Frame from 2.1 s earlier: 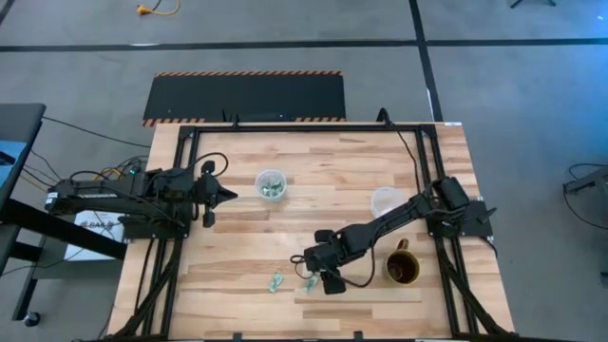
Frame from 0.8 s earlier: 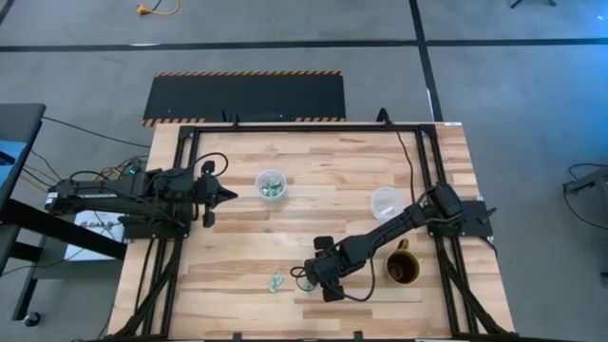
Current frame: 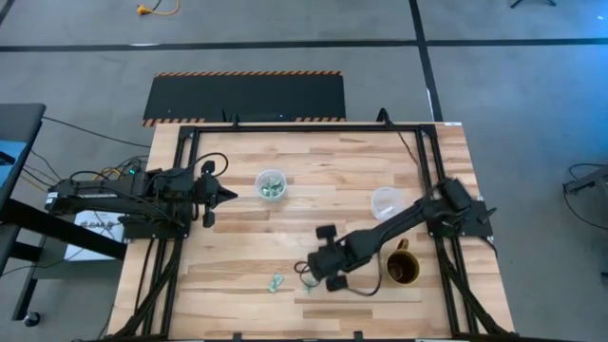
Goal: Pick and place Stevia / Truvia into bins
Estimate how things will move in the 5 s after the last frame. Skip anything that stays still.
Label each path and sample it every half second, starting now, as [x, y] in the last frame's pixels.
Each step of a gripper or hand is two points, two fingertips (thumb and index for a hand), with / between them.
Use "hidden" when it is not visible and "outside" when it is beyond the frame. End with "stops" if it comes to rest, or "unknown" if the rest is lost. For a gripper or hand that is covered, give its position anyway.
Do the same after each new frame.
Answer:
green sweetener packet: [313, 277] [293, 191] [274, 175] [270, 182] stops
robot's right gripper: [320, 259]/[320, 258] [293, 191]/[293, 191] [274, 173]/[274, 173] [266, 184]/[266, 181] [272, 187]/[271, 182] [309, 250]/[305, 243] [325, 286]/[321, 279] [310, 290]/[305, 284] stops

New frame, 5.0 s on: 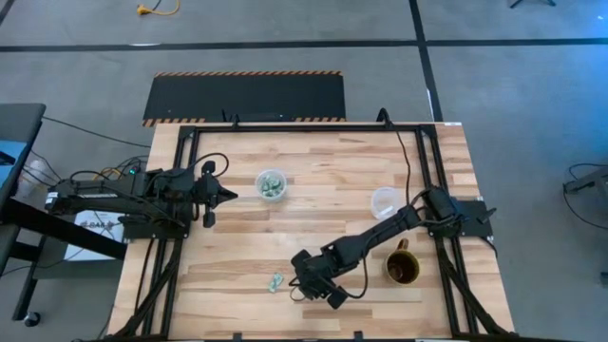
green sweetener packet: hidden hidden hidden hidden [299, 263] [279, 198] [271, 178] [270, 181] stops
passer-by's hand: outside [11, 51]/[9, 58] [81, 68]/[76, 74] [184, 25]/[178, 31] [259, 14]/[253, 20] [350, 20]/[344, 26] [456, 16]/[447, 21] [542, 11]/[532, 17] outside outside outside
robot's right gripper: [312, 294]/[305, 287] [313, 289]/[308, 283] [314, 288]/[309, 283] [312, 282]/[311, 282] [305, 261]/[305, 261] [278, 188]/[278, 188] [273, 174]/[273, 174] [270, 178]/[269, 175] [273, 193]/[272, 188] [287, 277]/[282, 272] [285, 289]/[280, 284]

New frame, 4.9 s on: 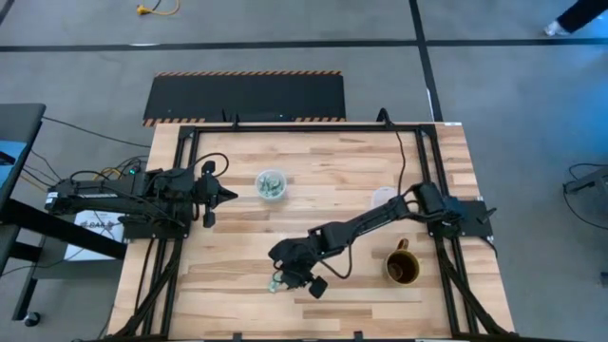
green sweetener packet: [275, 282] [275, 282] [275, 282] [275, 282] hidden hidden [269, 172] [270, 178] [271, 183] stops
robot's right gripper: [287, 289]/[282, 285] [281, 292]/[270, 282] [281, 289]/[272, 280] [280, 287]/[274, 281] [278, 279]/[278, 279] [273, 231]/[273, 230] [272, 169]/[272, 169] [271, 177]/[271, 176] [275, 183]/[275, 179] [275, 182]/[275, 177] [292, 180]/[292, 175]

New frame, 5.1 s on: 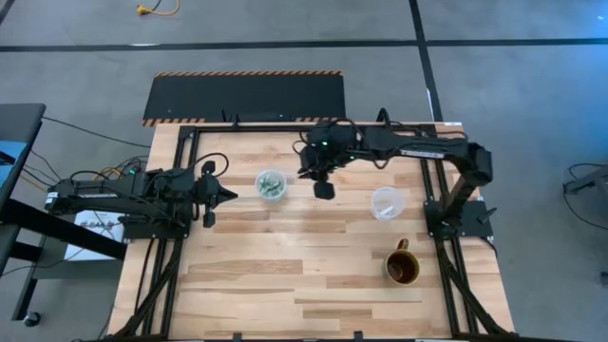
robot's left gripper: [238, 196]/[238, 196] [238, 196]/[238, 196] [238, 196]/[238, 196] [238, 201]/[238, 201] [238, 200]/[238, 200] [238, 194]/[238, 194] [249, 184]/[249, 184] [208, 180]/[208, 180] [195, 174]/[195, 174] [214, 181]/[214, 181] [222, 188]/[222, 188]
robot's right gripper: [300, 176]/[299, 173] [333, 186]/[333, 186] [368, 192]/[368, 192] [394, 180]/[394, 180] [401, 187]/[401, 187] [396, 193]/[396, 193] [398, 193]/[398, 193] [403, 195]/[403, 195] [403, 196]/[403, 196] [398, 198]/[398, 198] [393, 204]/[393, 204]

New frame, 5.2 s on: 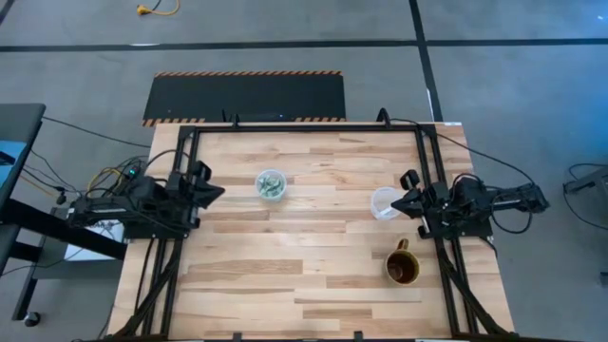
robot's left gripper: [224, 190]/[224, 190] [230, 193]/[230, 193] [237, 201]/[237, 201] stops
robot's right gripper: [392, 205]/[392, 205] [387, 208]/[387, 208] [381, 214]/[381, 214] stops

